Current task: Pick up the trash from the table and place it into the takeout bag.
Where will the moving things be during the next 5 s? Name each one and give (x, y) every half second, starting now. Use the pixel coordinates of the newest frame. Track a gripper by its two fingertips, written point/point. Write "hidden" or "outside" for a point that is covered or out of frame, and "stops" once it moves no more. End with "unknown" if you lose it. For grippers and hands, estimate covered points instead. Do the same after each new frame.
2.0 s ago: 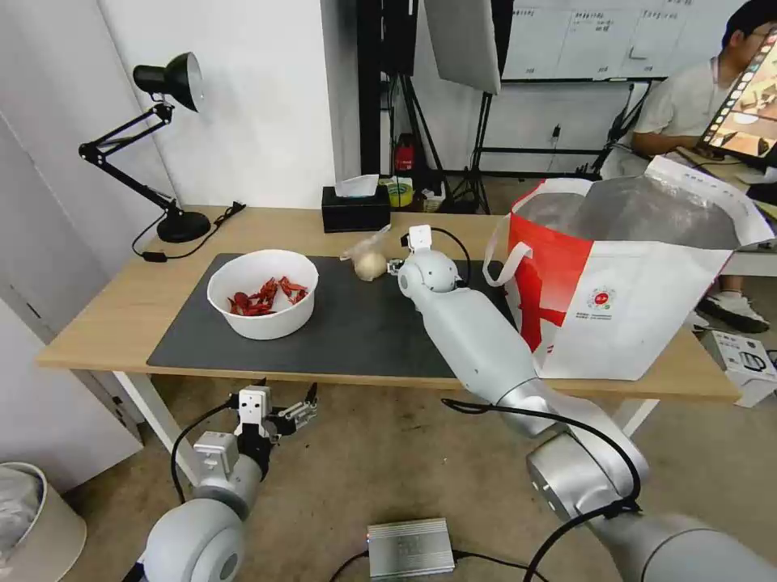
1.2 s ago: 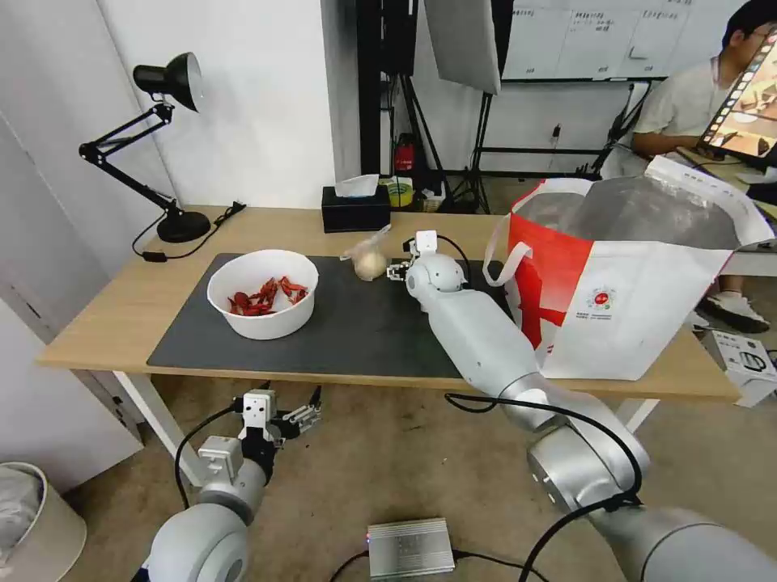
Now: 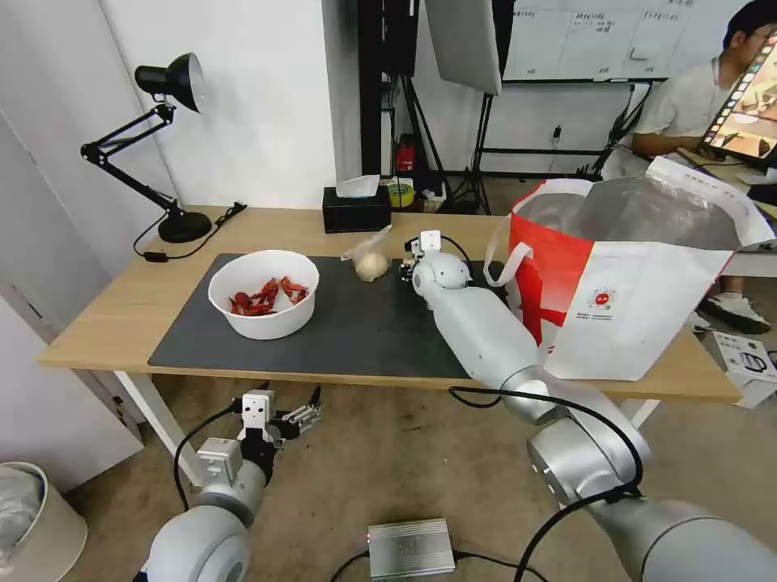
crumpled white tissue: hidden hidden hidden hidden (467, 212) (516, 216) (577, 190) (616, 178) (622, 187) (633, 194) hidden
robot's right gripper: (420, 270)/(406, 271) (412, 268)/(412, 268) (412, 249)/(411, 249) (420, 238)/(420, 238) (464, 214)/(464, 214) (506, 220)/(506, 220) (575, 175)/(575, 175) (618, 183)/(618, 183) (620, 188)/(613, 187) (647, 193)/(597, 189) (669, 198)/(592, 197)

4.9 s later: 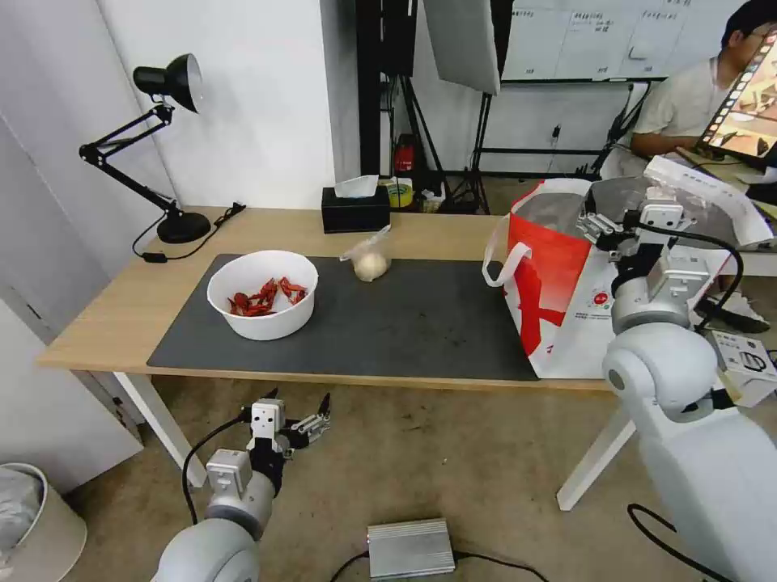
robot's right gripper: (668, 197)/(592, 195) (673, 199)/(597, 200) (668, 205)/(593, 205) (662, 181)/(588, 179) (557, 231)/(497, 242) (521, 339)/(467, 351) (525, 382)/(470, 388) (524, 389)/(469, 394) (513, 377)/(459, 382) (481, 322)/(432, 331) (444, 272)/(399, 282)

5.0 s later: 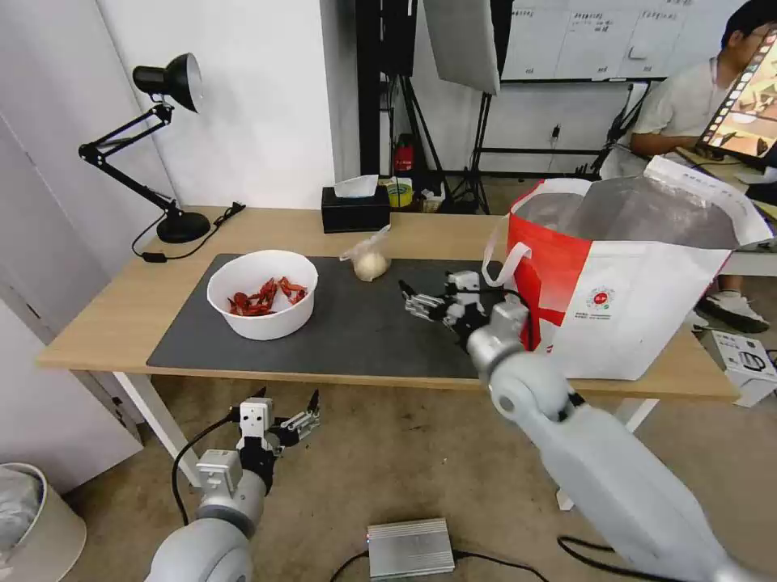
bun in clear plastic bag: (369, 258) (369, 258) (369, 258) (368, 259) (368, 259) (368, 258) (368, 258) (376, 253) (398, 261) (454, 248) (511, 228)
robot's right gripper: (444, 272)/(399, 282) (417, 242)/(375, 251) (401, 233)/(361, 241) (390, 243)/(352, 253) (392, 253)/(356, 262) (392, 258)/(356, 267) (382, 263)/(365, 267) (380, 258)/(379, 259) (402, 266)/(401, 267) (444, 271)/(443, 271) (500, 236)/(498, 237)

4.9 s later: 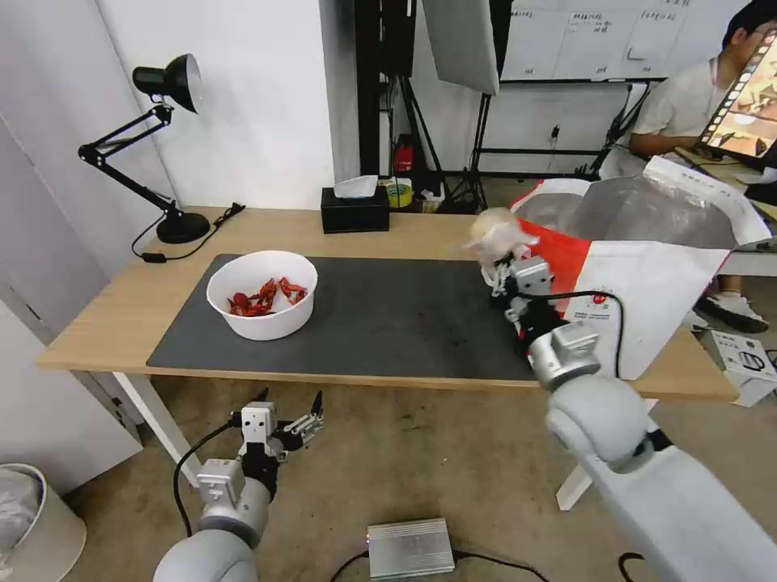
bun in clear plastic bag: (499, 238) (561, 189) (604, 180) (643, 181) (639, 181) hidden hidden hidden hidden hidden hidden
robot's right gripper: (487, 248)/(486, 248) (556, 191)/(554, 192) (614, 172)/(612, 173) (638, 187)/(636, 188) (648, 188)/(620, 189) (675, 185)/(603, 189) (681, 182)/(600, 186) (613, 190)/(544, 198) (546, 286)/(488, 299) (531, 373)/(476, 384) (539, 382)/(483, 391)

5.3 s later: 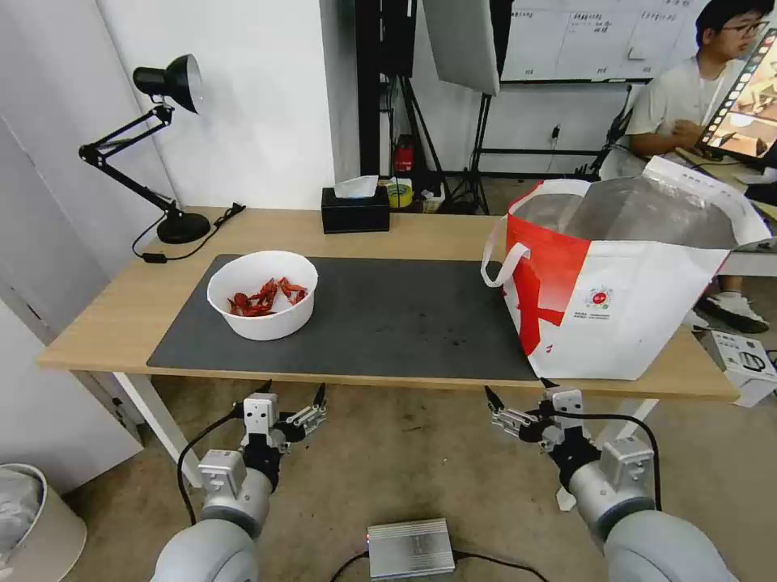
robot's left gripper: (269, 383)/(324, 385) (267, 382)/(323, 384) (243, 358)/(299, 354) (212, 323)/(267, 317) (196, 288)/(249, 282) (204, 298)/(254, 292) (183, 284)/(233, 277) (179, 282)/(229, 275) (179, 281)/(229, 273) (179, 285)/(228, 278) (179, 294)/(228, 287)

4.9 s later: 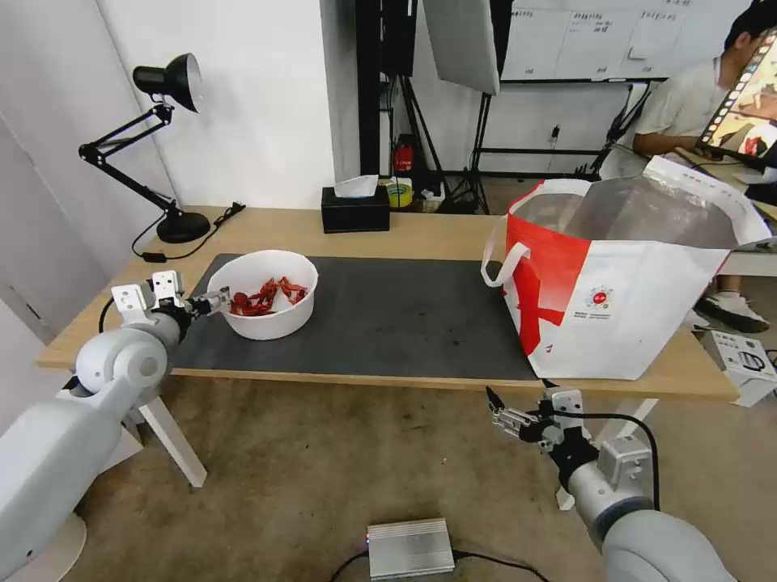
white bowl of crayfish shells: (263, 293) (263, 293) (263, 293) (263, 292) (263, 295) (270, 298) (285, 295) (299, 289) (317, 281) (353, 261) (392, 232)
robot's left gripper: (179, 294)/(228, 286) (182, 300)/(231, 293) (191, 302)/(237, 296) (209, 300)/(228, 297) (218, 298)/(218, 298) (219, 288)/(220, 288) (235, 271)/(235, 271) (247, 261)/(248, 261) (262, 254)/(262, 254) (299, 234)/(299, 234) (335, 217)/(335, 217)

